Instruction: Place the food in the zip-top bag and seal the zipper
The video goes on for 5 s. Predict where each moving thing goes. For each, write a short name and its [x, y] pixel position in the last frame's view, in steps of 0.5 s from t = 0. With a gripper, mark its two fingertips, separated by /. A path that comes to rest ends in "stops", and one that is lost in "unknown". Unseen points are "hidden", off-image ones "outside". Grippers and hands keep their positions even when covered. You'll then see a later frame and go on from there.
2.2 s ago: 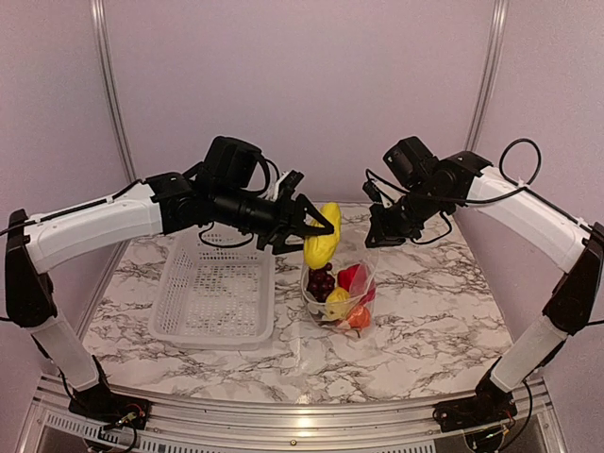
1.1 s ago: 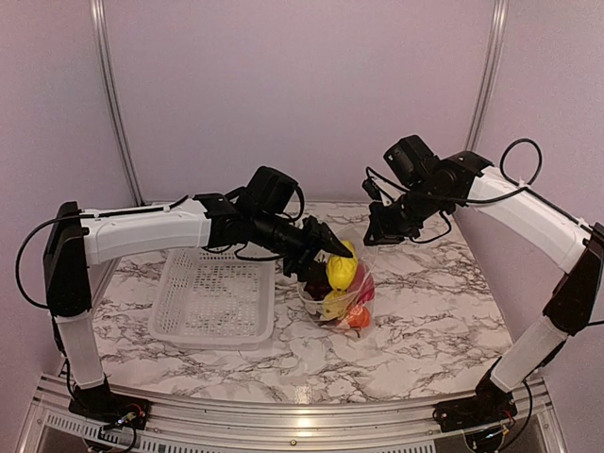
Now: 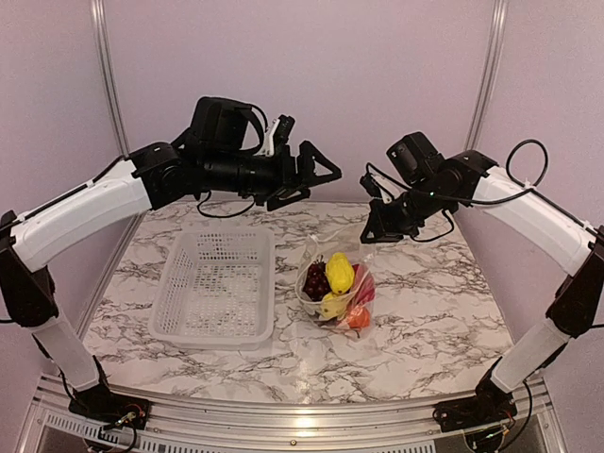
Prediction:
yellow oblong toy vegetable: [340, 273] [328, 286] [347, 304] [347, 305] [347, 304] [344, 305] [338, 307] [351, 300] [345, 289] [343, 292] [344, 295]
clear zip-top bag with white dots: [337, 285] [332, 293] [350, 306] [350, 306] [351, 306] [351, 307] [351, 308] [355, 301] [336, 301] [335, 303] [334, 308]
purple toy grapes: [316, 282] [309, 298] [337, 324] [337, 325] [336, 324] [335, 323] [333, 322] [339, 307] [324, 311] [322, 313] [320, 315]
red toy pepper: [360, 284] [353, 287] [354, 292] [354, 292] [353, 291] [356, 294] [361, 299] [364, 294] [344, 308] [341, 310] [339, 314]
small yellow toy lemon: [333, 306] [328, 319] [361, 332] [361, 333] [361, 332] [357, 332] [352, 332] [365, 320] [364, 306] [361, 309] [360, 312]
orange toy fruit: [357, 317] [357, 321] [375, 316] [375, 316] [375, 316] [376, 320] [376, 326] [373, 320] [352, 331] [350, 332] [352, 338]
robot's left gripper: [309, 194]/[341, 175] [266, 237]/[288, 254] [275, 274]/[284, 298] [301, 289]/[307, 309] [315, 289]/[319, 300] [318, 290]/[319, 291] [317, 285]/[317, 285] [316, 273]/[316, 273] [311, 270]/[311, 270] [307, 274]/[307, 274] [287, 265]/[296, 275]
robot's right gripper: [362, 240]/[362, 240] [348, 252]/[348, 252] [354, 265]/[354, 265] [358, 262]/[358, 262] [356, 260]/[356, 260] [355, 260]/[355, 260] [340, 275]/[346, 272] [351, 252]/[361, 250] [336, 285]/[353, 277] [319, 286]/[324, 282] [320, 278]/[320, 278]

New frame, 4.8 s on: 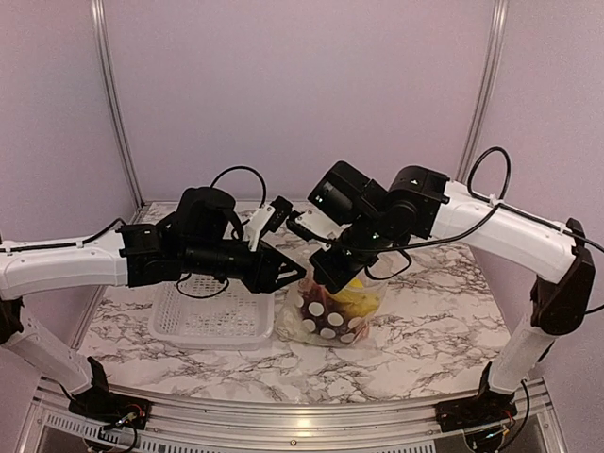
yellow oblong toy vegetable: [343, 290] [346, 304] [344, 307] [343, 306] [336, 304] [329, 306] [325, 308] [323, 308] [322, 308] [320, 308] [312, 308]
clear zip-top bag with white dots: [333, 303] [335, 317] [333, 319] [332, 319] [331, 319] [327, 320] [323, 321] [321, 322] [320, 323] [319, 323] [310, 324]
purple toy grapes: [321, 310] [319, 324] [317, 327] [317, 327] [314, 329] [309, 332] [305, 335] [303, 334] [302, 334] [301, 334] [293, 334]
red toy pepper: [341, 308] [337, 325] [336, 327] [336, 328] [334, 328] [329, 331] [326, 333] [324, 333] [323, 333] [321, 333] [314, 333]
small yellow toy lemon: [360, 304] [361, 325] [360, 326] [359, 324] [358, 325] [354, 327] [350, 327] [348, 326] [347, 326] [347, 326] [339, 324]
orange toy fruit: [354, 329] [348, 351] [346, 354] [346, 353] [346, 353] [345, 354] [344, 355] [343, 354] [343, 354] [342, 354] [335, 353]
robot's left gripper: [295, 268]/[305, 275] [295, 264]/[304, 278] [312, 276]/[316, 287] [314, 278]/[314, 280] [310, 280]/[310, 280] [297, 284]/[297, 284] [289, 287]/[289, 287] [288, 286]/[288, 286] [288, 285]/[288, 285] [286, 285]/[286, 285] [262, 284]/[262, 284]
robot's right gripper: [317, 279]/[317, 279] [318, 288]/[318, 288] [316, 296]/[316, 296] [316, 296]/[316, 296] [316, 281]/[320, 276] [302, 261]/[310, 250] [293, 271]/[299, 256] [282, 285]/[286, 273] [283, 283]/[285, 276] [286, 280]/[287, 278] [295, 282]/[296, 280]

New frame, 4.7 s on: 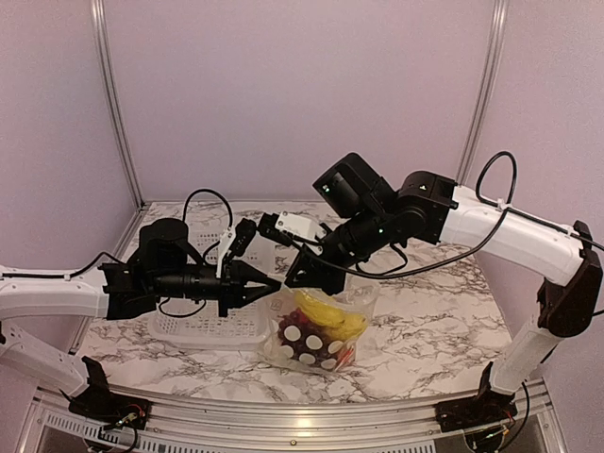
yellow oblong toy vegetable: [319, 309] [307, 307] [294, 305] [291, 308] [293, 312] [294, 315] [293, 314] [294, 312] [328, 281] [346, 264] [331, 279]
clear zip-top bag with white dots: [318, 324] [304, 325] [289, 326] [286, 328] [289, 330] [291, 332] [293, 333] [293, 332] [326, 298] [349, 275] [342, 282]
purple toy grapes: [299, 334] [287, 334] [274, 334] [271, 336] [272, 338] [273, 338] [273, 338] [272, 338] [304, 303] [334, 278] [335, 285]
red toy pepper: [320, 333] [308, 333] [297, 332] [294, 334] [295, 336] [295, 337] [295, 337] [295, 337] [327, 308] [359, 279] [365, 273]
small yellow toy lemon: [345, 326] [334, 323] [322, 320] [319, 323] [319, 327] [320, 330] [320, 332] [319, 332] [347, 305] [361, 289] [347, 300]
orange toy fruit: [341, 354] [330, 351] [320, 349] [317, 350] [317, 352] [318, 354] [318, 355] [317, 356] [346, 328] [374, 297] [377, 290]
white perforated plastic basket: [216, 287] [210, 287] [205, 288] stops
robot's left gripper: [279, 285]/[279, 285] [243, 286]/[243, 286] [226, 292]/[226, 292] [225, 295]/[225, 295] [226, 297]/[226, 297] [224, 294]/[224, 294] [238, 297]/[238, 297] [238, 295]/[238, 295] [227, 265]/[247, 285] [230, 271]/[257, 280] [204, 246]/[236, 252]
robot's right gripper: [290, 281]/[291, 279] [305, 284]/[306, 282] [321, 288]/[322, 286] [350, 293]/[350, 291] [353, 293]/[355, 290] [362, 298]/[368, 285] [322, 296]/[327, 280] [299, 313]/[301, 307] [316, 279]/[316, 279] [352, 230]/[352, 230] [320, 257]/[333, 248]

